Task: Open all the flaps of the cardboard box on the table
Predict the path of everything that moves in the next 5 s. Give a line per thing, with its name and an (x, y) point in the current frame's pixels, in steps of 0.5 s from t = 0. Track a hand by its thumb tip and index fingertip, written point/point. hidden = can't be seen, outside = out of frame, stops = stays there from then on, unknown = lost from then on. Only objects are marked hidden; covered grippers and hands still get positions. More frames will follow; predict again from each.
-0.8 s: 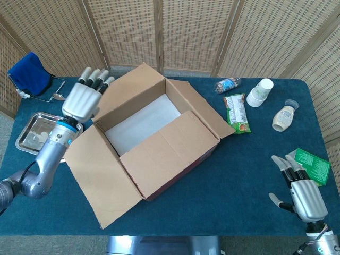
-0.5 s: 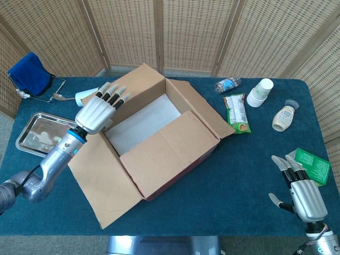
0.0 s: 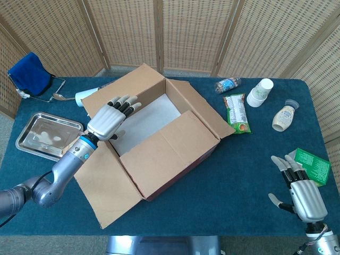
left robot hand: (124, 132)/(140, 104) (125, 135)/(138, 107) (136, 137)/(145, 105) (143, 141)/(149, 110) (149, 143)/(155, 112) (151, 147)/(158, 116) (155, 151)/(163, 119) (160, 150)/(168, 117) (171, 150)/(179, 113) (183, 155)/(192, 115) (194, 164)/(205, 121)

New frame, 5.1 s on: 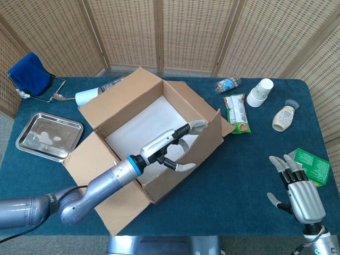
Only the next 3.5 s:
brown cardboard box: (147, 146) (149, 152) (151, 153) (155, 155) (159, 157) stops
left robot hand: (195, 165)/(207, 122) (195, 168)/(206, 124) (195, 172)/(205, 130) (197, 181)/(209, 143) (200, 181)/(212, 145) (198, 180)/(212, 144) (170, 162)/(185, 124) (110, 150)/(128, 107)

